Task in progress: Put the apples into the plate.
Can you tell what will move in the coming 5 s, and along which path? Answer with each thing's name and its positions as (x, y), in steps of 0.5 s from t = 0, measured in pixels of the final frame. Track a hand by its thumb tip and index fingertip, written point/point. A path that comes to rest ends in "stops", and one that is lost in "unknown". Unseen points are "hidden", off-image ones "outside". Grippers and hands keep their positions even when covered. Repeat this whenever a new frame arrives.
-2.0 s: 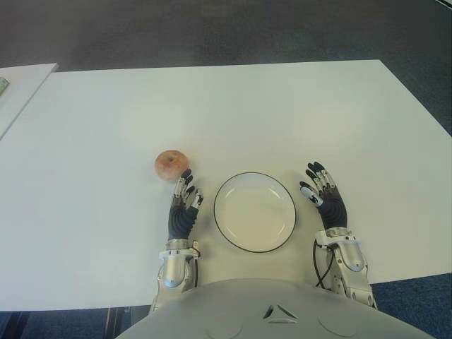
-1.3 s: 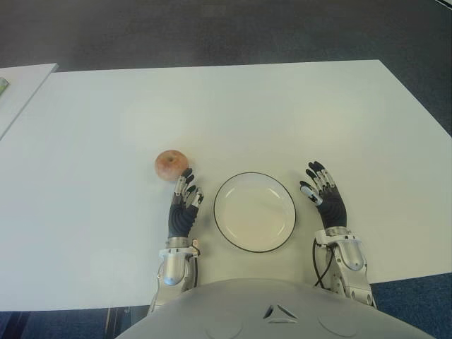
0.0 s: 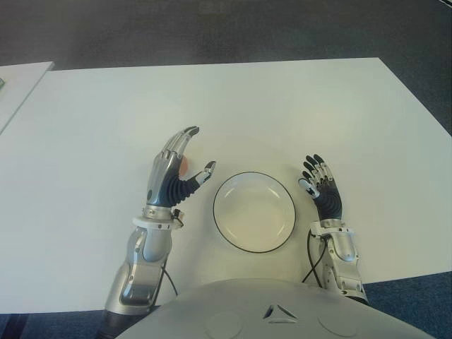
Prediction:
red apple: (172, 165) hidden (172, 165) (172, 165) (173, 165) (174, 165) (175, 163) (176, 158) (177, 154) stops
left robot hand: (214, 162)/(198, 129) (222, 177)/(217, 134) (198, 171)/(199, 129) (193, 175)/(195, 134) (194, 179)/(195, 140) (196, 183)/(196, 146) (199, 181)/(198, 144) (203, 174)/(199, 140) (202, 169)/(195, 142) stops
right robot hand: (299, 179)/(307, 156) (297, 178)/(305, 155) (298, 176)/(305, 154) (299, 176)/(305, 154) (300, 177)/(305, 154) (301, 178)/(304, 155) (302, 179)/(306, 155) (306, 181)/(310, 156) (313, 186)/(315, 162) (320, 191)/(321, 167) (323, 190)/(321, 167)

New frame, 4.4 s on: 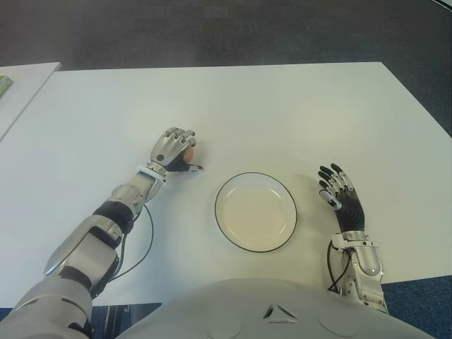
left robot hand: (203, 168)/(194, 144) (202, 166)/(194, 143) (200, 167)/(194, 144) (198, 172)/(195, 150) (194, 174)/(191, 151) (192, 165)/(189, 142) (200, 163)/(198, 139) (208, 162)/(206, 136) (213, 161)/(212, 134) (209, 161)/(208, 134) (210, 162)/(206, 127)
right robot hand: (320, 191)/(321, 167) (322, 191)/(321, 167) (326, 190)/(323, 166) (328, 187)/(325, 165) (328, 186)/(326, 162) (327, 184)/(326, 161) stops

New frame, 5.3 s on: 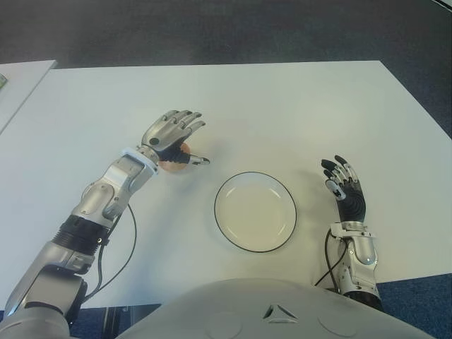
red apple: (174, 157) (177, 157) (177, 156) (177, 155) (180, 155) (182, 152) (183, 151) (182, 151) stops
left robot hand: (210, 162)/(205, 124) (207, 162)/(203, 123) (205, 165)/(200, 128) (200, 172)/(195, 138) (206, 172)/(201, 138) (210, 168)/(205, 133) (215, 166)/(209, 132) (211, 163)/(204, 139) (208, 160)/(203, 140) stops
right robot hand: (327, 181)/(322, 160) (326, 181)/(321, 161) (326, 181)/(321, 162) (326, 182)/(321, 161) (327, 184)/(322, 163) (332, 189)/(328, 168) (337, 193)/(332, 172) (344, 201)/(339, 180) (354, 207)/(348, 188) (356, 207)/(352, 189) (356, 206)/(354, 189)

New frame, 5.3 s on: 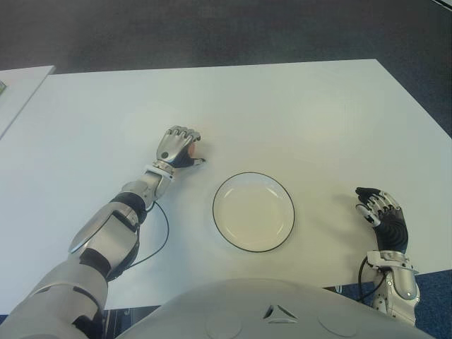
red apple: (179, 148) (179, 148) (178, 149) (176, 151) (172, 158) (171, 164) (179, 161) (187, 158) (191, 157) stops
left robot hand: (205, 160)/(198, 139) (205, 161)/(198, 139) (204, 162)/(197, 140) (201, 165)/(196, 143) (199, 167)/(198, 143) (202, 165)/(201, 138) (202, 165)/(201, 138) (202, 165)/(202, 136) (202, 165)/(201, 132) (201, 164)/(196, 125) (198, 162)/(192, 123)
right robot hand: (356, 206)/(356, 189) (356, 204)/(357, 187) (356, 203)/(356, 186) (356, 203)/(356, 185) (356, 202)/(356, 184) (354, 200)/(353, 181) (352, 199)/(350, 181) (351, 198)/(348, 180) (349, 198)/(345, 180) stops

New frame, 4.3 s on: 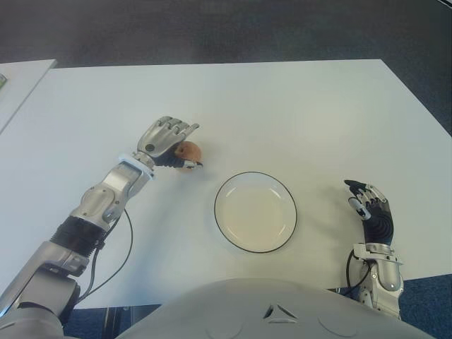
red apple: (186, 156) (191, 156) (190, 156) (190, 156) (189, 155) (190, 155) (190, 155) (190, 155) (190, 155) (192, 153) (195, 149)
left robot hand: (203, 165)/(198, 126) (198, 162)/(192, 122) (198, 164)/(192, 125) (199, 166)/(193, 128) (200, 168)/(193, 131) (202, 168)/(197, 133) (205, 169)/(199, 134) (206, 169)/(200, 135) (207, 169)/(201, 134) (209, 167)/(205, 133) (213, 164)/(206, 134)
right robot hand: (349, 198)/(344, 181) (348, 198)/(343, 182) (348, 199)/(343, 182) (347, 199)/(342, 182) (347, 199)/(342, 182) (347, 200)/(341, 183) (347, 201)/(340, 184) (345, 202)/(339, 185) (345, 203)/(339, 186) (345, 204)/(339, 187) (347, 207)/(341, 189)

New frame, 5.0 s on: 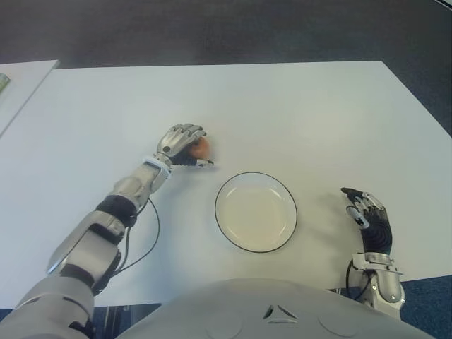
red apple: (195, 149) (196, 148) (195, 147) (194, 147) (195, 145) (197, 139) (199, 134) (204, 138) (238, 177) (254, 209) (255, 215)
left robot hand: (213, 164)/(206, 134) (216, 161)/(206, 135) (216, 161)/(205, 135) (215, 160)/(205, 135) (216, 159)/(206, 132) (218, 155)/(208, 125) (220, 151)/(211, 119) (225, 156)/(216, 122) (258, 202)/(252, 160) (273, 237)/(270, 192) (272, 244)/(270, 200)
right robot hand: (347, 207)/(341, 189) (355, 208)/(350, 192) (355, 207)/(352, 193) (356, 205)/(353, 193) (356, 203)/(353, 191) (355, 201)/(352, 188) (354, 199)/(351, 185) (353, 198)/(350, 184) (351, 197)/(348, 183) (348, 196)/(345, 182) (347, 195)/(344, 181)

